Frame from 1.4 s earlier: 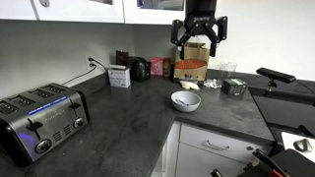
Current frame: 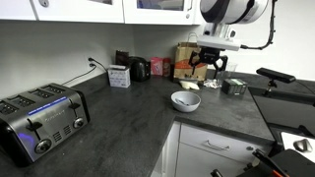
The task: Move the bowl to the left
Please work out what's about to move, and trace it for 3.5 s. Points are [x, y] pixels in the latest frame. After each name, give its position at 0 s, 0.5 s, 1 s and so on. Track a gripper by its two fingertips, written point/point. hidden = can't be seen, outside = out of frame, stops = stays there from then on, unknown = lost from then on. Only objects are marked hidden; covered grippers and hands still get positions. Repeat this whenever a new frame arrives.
light gray bowl: [186, 101] [186, 101] [186, 101] [182, 100] [179, 99] [170, 101] [157, 107] [145, 113]
marker pen: [183, 102] [183, 102] [183, 102] [180, 101] [176, 100] [168, 103] [156, 109] [144, 116]
gripper: [213, 77]/[193, 74] [212, 93]/[194, 88] [205, 102]/[189, 98] [199, 104]/[187, 101] [193, 102]/[190, 101] [188, 99]/[187, 99] [168, 103]/[168, 103] [162, 112]/[161, 112]

